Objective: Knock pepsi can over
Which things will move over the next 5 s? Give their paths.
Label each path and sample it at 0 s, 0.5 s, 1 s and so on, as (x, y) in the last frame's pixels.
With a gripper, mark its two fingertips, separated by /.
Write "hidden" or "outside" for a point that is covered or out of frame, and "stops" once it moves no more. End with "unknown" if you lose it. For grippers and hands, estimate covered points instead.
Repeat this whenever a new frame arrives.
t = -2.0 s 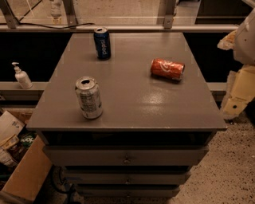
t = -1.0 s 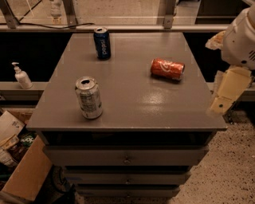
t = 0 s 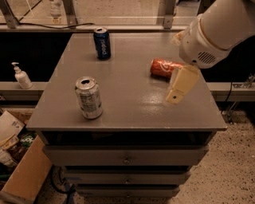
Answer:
robot gripper with yellow fingers: (169, 103)/(173, 41) (162, 97)/(168, 36) (152, 85)/(161, 29) (143, 80)/(155, 32) (134, 74)/(149, 35) (126, 70)/(142, 37) (118, 71)/(136, 40) (106, 65)/(125, 39) (97, 62)/(116, 38) (93, 58)/(111, 38) (95, 54)/(110, 37)

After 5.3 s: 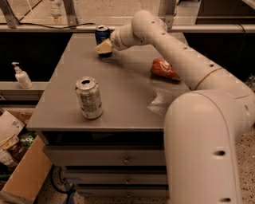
blue pepsi can: (104, 41) (106, 39) (108, 39) stops
robot gripper with yellow fingers: (97, 50)/(109, 37) (100, 53)/(112, 38) (101, 53)/(113, 38) (101, 53)/(113, 38) (101, 53)/(113, 38) (101, 53)/(113, 38) (101, 55)/(113, 36) (100, 55)/(113, 33) (99, 48)/(112, 28) (99, 41)/(111, 23) (99, 39)/(110, 22)

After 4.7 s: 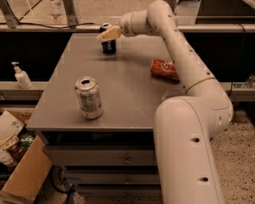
blue pepsi can: (108, 39) (108, 39) (108, 39) (110, 38) (111, 37) (113, 38) (116, 38) (119, 44) (122, 51) (120, 55) (117, 55)
robot gripper with yellow fingers: (98, 39)/(110, 22) (99, 39)/(110, 22) (99, 39)/(110, 22) (102, 33)/(108, 24) (103, 32)/(106, 25) (104, 35)/(105, 26) (109, 39)/(108, 27) (112, 47)/(109, 34) (116, 57)/(109, 43) (113, 62)/(106, 47) (110, 62)/(103, 47)

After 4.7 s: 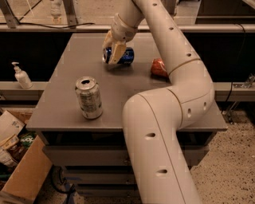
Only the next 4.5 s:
blue pepsi can: (118, 55) (117, 55) (114, 54) (111, 54) (108, 54) stops
robot gripper with yellow fingers: (112, 63)/(104, 48) (109, 61)/(103, 47) (112, 63)/(103, 43) (116, 65)/(104, 38) (120, 67)/(106, 33) (122, 67)/(109, 32) (125, 64)/(115, 28) (129, 58)/(126, 22) (136, 49)/(140, 14) (143, 39)/(155, 6)

